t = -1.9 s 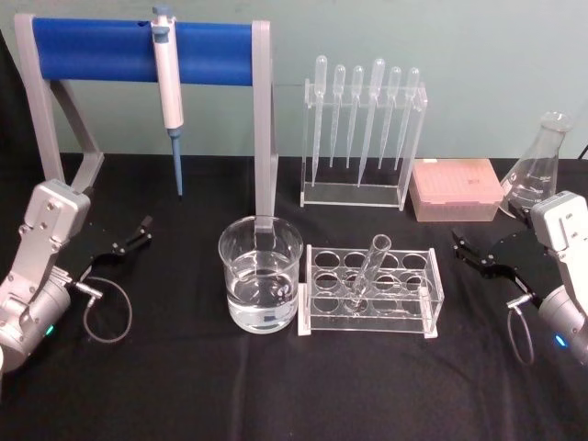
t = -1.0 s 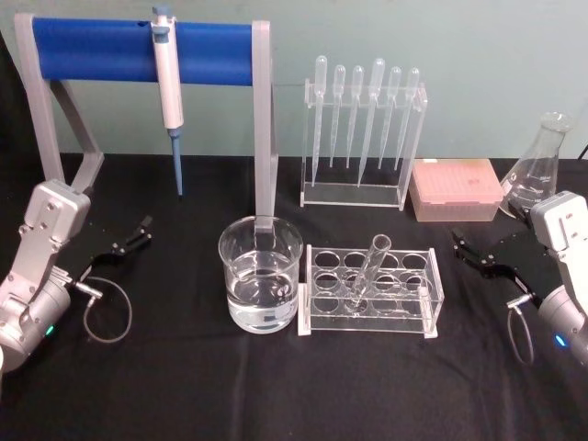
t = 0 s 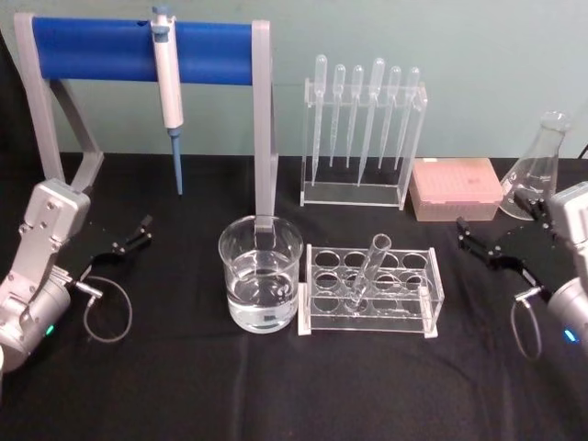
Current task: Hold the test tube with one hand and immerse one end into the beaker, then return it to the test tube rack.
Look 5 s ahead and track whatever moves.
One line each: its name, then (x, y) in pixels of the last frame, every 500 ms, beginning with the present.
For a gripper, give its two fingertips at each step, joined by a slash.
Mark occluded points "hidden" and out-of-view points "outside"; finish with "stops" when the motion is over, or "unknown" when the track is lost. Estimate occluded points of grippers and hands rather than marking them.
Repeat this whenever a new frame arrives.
glass test tube: (368, 273) (368, 273) (368, 273) (368, 273) (368, 273) (368, 273) (368, 273) (370, 273) (372, 267) (379, 243) (384, 214)
robot's right gripper: (462, 226)/(516, 199) (460, 229)/(511, 192) (427, 304)/(460, 250) (378, 305)/(407, 249) (353, 287)/(382, 237) (349, 284)/(379, 236) (354, 274)/(372, 244) (362, 265)/(369, 253) (365, 259)/(373, 247) (369, 233)/(377, 220) (375, 198)/(383, 185)

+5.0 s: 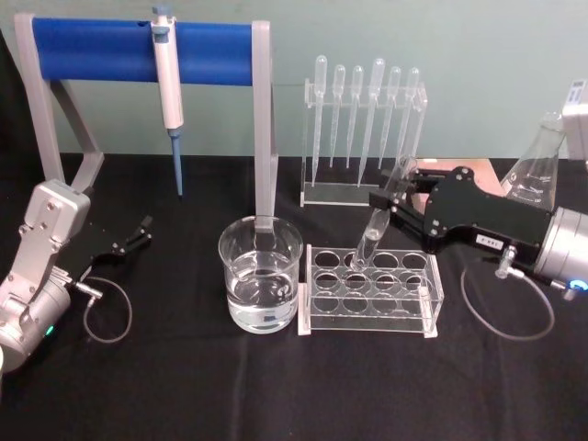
glass test tube: (384, 214) (385, 194) (384, 192) (384, 191) (384, 191) (384, 191) (384, 191) (384, 191) (384, 191) (367, 179) (340, 160)
robot's right gripper: (375, 198)/(383, 185) (375, 180)/(383, 167) (374, 177)/(382, 164) (374, 178)/(382, 164) (374, 178)/(382, 164) (374, 178)/(382, 164) (374, 178)/(382, 164) (374, 178)/(382, 164) (374, 178)/(382, 164) (374, 178)/(382, 164) (328, 146)/(335, 131)

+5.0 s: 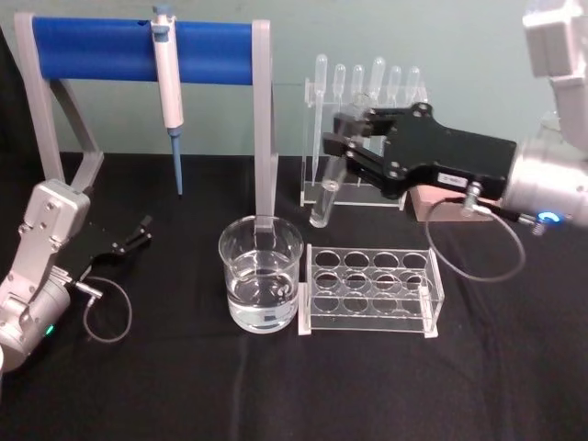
glass test tube: (340, 160) (299, 171) (273, 195) (271, 227) (272, 242) (272, 248) stops
robot's right gripper: (328, 146)/(335, 131) (270, 146)/(277, 131) (258, 182)/(265, 168) (256, 222)/(263, 209) (261, 233)/(267, 220) (259, 243)/(265, 230) stops

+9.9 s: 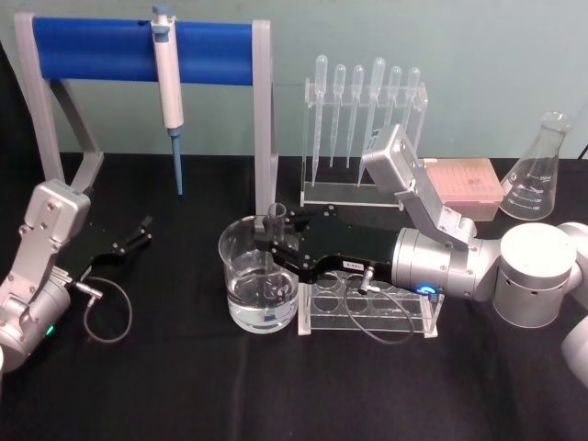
glass test tube: (274, 251) (272, 245) (281, 199) (329, 178) (383, 197) (394, 220) (387, 235) (379, 250) (372, 265) (370, 271) (371, 272)
robot's right gripper: (261, 244)/(268, 231) (259, 236)/(266, 223) (264, 190)/(271, 177) (315, 155)/(322, 140) (388, 185)/(395, 169) (382, 216)/(390, 201) (374, 224)/(382, 210) (369, 239)/(376, 226) (362, 260)/(369, 247) (361, 263)/(368, 250) (358, 252)/(379, 217)

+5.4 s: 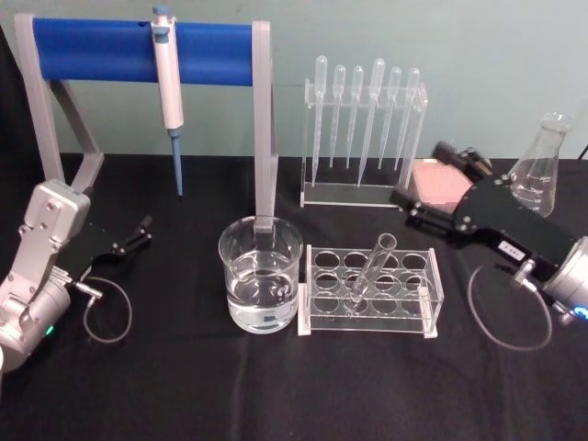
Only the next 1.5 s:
robot's right gripper: (399, 194)/(441, 153) (454, 209)/(512, 194) (455, 221)/(513, 206) (455, 220)/(513, 205)

